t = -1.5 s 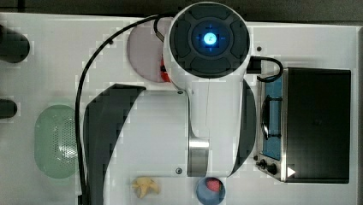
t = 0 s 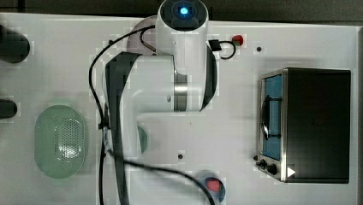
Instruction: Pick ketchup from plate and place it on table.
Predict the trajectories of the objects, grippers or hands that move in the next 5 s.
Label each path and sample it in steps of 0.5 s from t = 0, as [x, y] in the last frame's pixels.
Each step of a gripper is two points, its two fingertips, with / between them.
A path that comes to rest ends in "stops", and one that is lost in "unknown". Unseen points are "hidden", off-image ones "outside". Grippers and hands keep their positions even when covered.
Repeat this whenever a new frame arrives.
red ketchup bottle: [166, 54] [166, 54] [166, 54] [166, 54] [166, 52] [166, 46] [172, 46] [182, 65] [193, 83] [196, 100] [189, 110]
gripper: [189, 89]/[162, 75] [189, 67]/[163, 61] [189, 64]/[164, 60] [184, 68]/[162, 65] [182, 68]/[163, 66] [180, 62]/[163, 60] [183, 53]/[163, 50] [189, 57]/[166, 51] [206, 101]/[184, 93] [206, 119]/[188, 111] [202, 129]/[180, 120]

